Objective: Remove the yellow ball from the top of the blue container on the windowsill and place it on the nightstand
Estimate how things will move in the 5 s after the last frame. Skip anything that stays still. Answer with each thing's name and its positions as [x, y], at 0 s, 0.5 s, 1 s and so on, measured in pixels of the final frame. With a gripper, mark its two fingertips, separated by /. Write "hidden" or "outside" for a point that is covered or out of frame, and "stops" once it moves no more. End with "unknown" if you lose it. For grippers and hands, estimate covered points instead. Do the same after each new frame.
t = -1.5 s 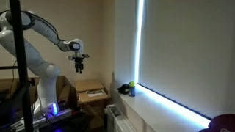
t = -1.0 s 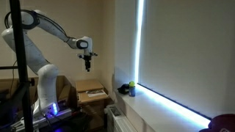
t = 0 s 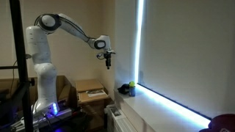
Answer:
gripper: [109, 69]/[110, 66] [115, 70]/[117, 67] [120, 77]/[124, 74] [125, 77]/[131, 75] [126, 80]/[132, 77] [129, 84]/[135, 81] [130, 86]/[137, 84] [129, 86]/[136, 83] [129, 86]/[136, 83] [130, 86]/[134, 84] [132, 83]/[136, 81]

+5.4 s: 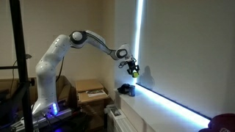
yellow ball: [136, 75] [128, 76] [124, 78] [111, 81] [101, 80] [90, 79] [85, 79] [83, 79] [80, 79] [80, 81] [81, 82]
gripper: [134, 77]/[138, 75] [126, 79]/[130, 76] [125, 79]/[129, 77] [110, 84]/[112, 82] [99, 82]/[100, 80] [92, 81]/[92, 80] [84, 76]/[83, 75] [81, 81]/[80, 79] [81, 81]/[80, 79] [80, 84]/[79, 83] [82, 84]/[82, 82]

